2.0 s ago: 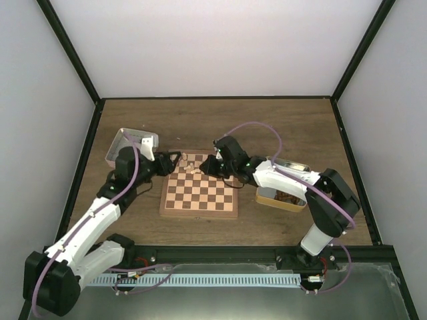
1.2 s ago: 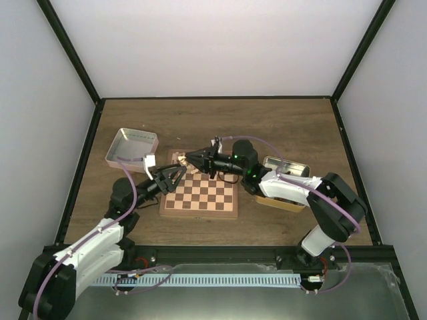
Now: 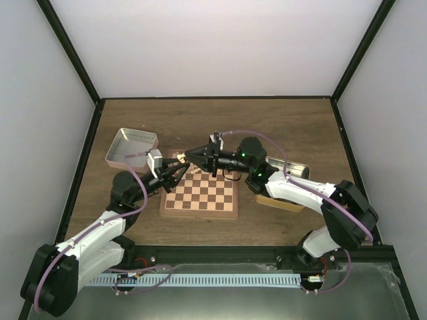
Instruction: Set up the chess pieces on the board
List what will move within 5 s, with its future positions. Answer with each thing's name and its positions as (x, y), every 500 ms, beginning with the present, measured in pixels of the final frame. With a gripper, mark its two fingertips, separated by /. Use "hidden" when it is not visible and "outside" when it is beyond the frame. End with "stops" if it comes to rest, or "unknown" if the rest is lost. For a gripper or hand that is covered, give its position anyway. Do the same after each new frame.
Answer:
light wooden pawn: (181, 157) (182, 157) (195, 145) (216, 129) hidden hidden hidden hidden hidden hidden hidden
robot's left gripper: (186, 159)/(189, 164) (187, 160)/(188, 162) (185, 163)/(186, 164) (187, 164)/(188, 165) (188, 165)/(189, 166) (188, 166)/(189, 166) (188, 166)/(189, 166) (201, 165)/(202, 166) (219, 161)/(220, 163) (219, 156)/(220, 158) (219, 157)/(220, 159)
robot's right gripper: (185, 154)/(185, 156) (185, 154)/(185, 156) (199, 143)/(199, 145) (224, 143)/(226, 143) (227, 159)/(229, 159) (227, 162)/(230, 162) (224, 161)/(233, 161) (209, 146)/(222, 144) (213, 153)/(224, 150) (215, 157)/(222, 155) (214, 157)/(219, 156)

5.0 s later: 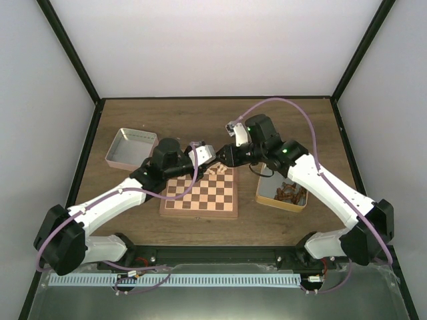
light wooden pawn: hidden (216, 150) (217, 144) (216, 145) (215, 145) (195, 144) (177, 146) (173, 148) (174, 149) hidden hidden
robot's left gripper: (218, 157)/(219, 159) (212, 147)/(221, 163) (215, 141)/(212, 149) (214, 143)/(211, 144) (212, 143)/(211, 143) (191, 138)/(192, 138) (171, 146)/(173, 146) (169, 147)/(171, 147) (170, 147)/(172, 147) (175, 150)/(176, 151) (186, 157)/(187, 157)
robot's right gripper: (214, 157)/(218, 156) (220, 150)/(222, 150) (221, 144)/(222, 142) (219, 147)/(220, 144) (218, 148)/(219, 141) (220, 142)/(230, 138) (195, 151)/(203, 150) (188, 163)/(196, 161) (191, 165)/(194, 164) (197, 168)/(199, 168) (205, 168)/(208, 168)

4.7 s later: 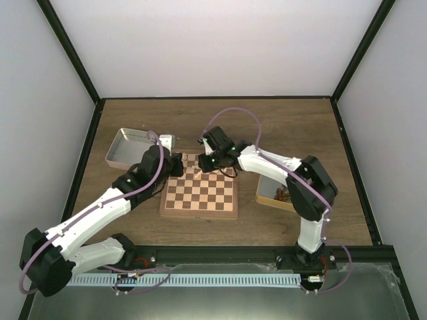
tall light wooden chess piece: (198, 174) (199, 173) (199, 173) (199, 173) (199, 173) (199, 173) (199, 173) (199, 176) (198, 184) (197, 189) (197, 189)
tall light wooden chess piece: hidden (209, 170) (209, 170) (210, 170) (211, 170) (211, 170) (211, 170) (211, 173) (211, 182) (210, 187) (210, 187)
robot's left gripper: (179, 154)/(181, 154) (192, 154)/(193, 155) (189, 161)/(191, 161) (189, 160)/(192, 160) (189, 161)/(196, 162) (195, 149)/(206, 150) (204, 156)/(212, 157) (204, 162)/(209, 163) (205, 173)/(209, 174) (205, 165)/(214, 166) (211, 167)/(218, 167)
robot's right gripper: (199, 166)/(201, 165) (213, 176)/(216, 175) (216, 174)/(218, 174) (215, 175)/(217, 174) (216, 175)/(218, 174) (225, 173)/(227, 172) (226, 174)/(228, 173) (226, 174)/(228, 174) (226, 174)/(228, 173) (222, 172)/(225, 172) (218, 171)/(220, 170)

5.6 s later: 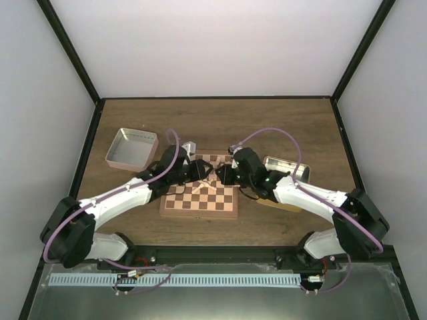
robot's left gripper: (205, 169)/(212, 167) (198, 169)/(207, 167) (179, 160)/(190, 158) (155, 153)/(168, 149) (154, 155)/(167, 151) (155, 155)/(168, 152) (156, 154)/(170, 151) (161, 153)/(175, 151) (161, 152)/(175, 150) stops
robot's right gripper: (216, 172)/(218, 172) (218, 177)/(220, 177) (207, 167)/(210, 167) (196, 164)/(199, 163) (197, 164)/(200, 163) (195, 164)/(201, 162) (211, 161)/(219, 160) (247, 193)/(254, 192) (244, 195)/(252, 191) (241, 193)/(247, 188) (246, 201)/(251, 193)

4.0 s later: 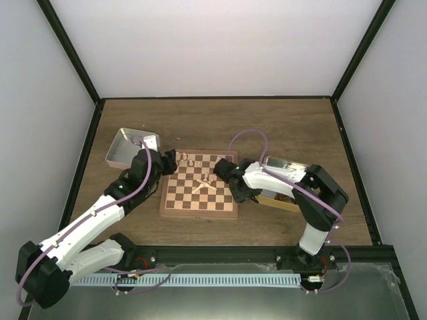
light wooden pawn: hidden hidden hidden hidden hidden hidden hidden (204, 152) (195, 156) (194, 159) hidden
robot's left gripper: (161, 152)/(175, 150) (159, 152)/(174, 150) (158, 152)/(172, 149) (158, 152)/(172, 149) (158, 152)/(172, 149) (157, 152)/(171, 149) (162, 156)/(176, 154) (184, 158)/(195, 161) (193, 158)/(201, 163) (195, 159)/(199, 163) (197, 161)/(199, 162)
robot's right gripper: (244, 195)/(252, 191) (241, 193)/(247, 188) (246, 201)/(251, 193) (248, 201)/(252, 193) (249, 197)/(251, 192) (249, 193)/(250, 191) (235, 170)/(237, 168) (205, 147)/(207, 146) (196, 150)/(198, 150) (194, 156)/(196, 156) (193, 156)/(200, 157)

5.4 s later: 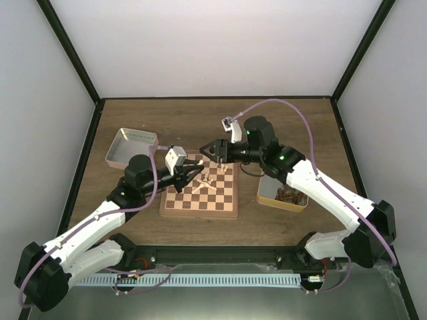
robot's left gripper: (202, 163)/(203, 166) (203, 167)/(205, 171) (204, 169)/(205, 173) (198, 160)/(204, 173) (165, 141)/(181, 151) (144, 138)/(163, 142) stops
robot's right gripper: (200, 151)/(209, 150) (203, 164)/(208, 162) (201, 167)/(205, 166) (202, 165)/(203, 165) (204, 163)/(206, 163) (204, 161)/(206, 160) (204, 162)/(207, 161) (202, 161)/(208, 159) (216, 151)/(223, 150) (215, 157)/(223, 156) (214, 159)/(220, 158)

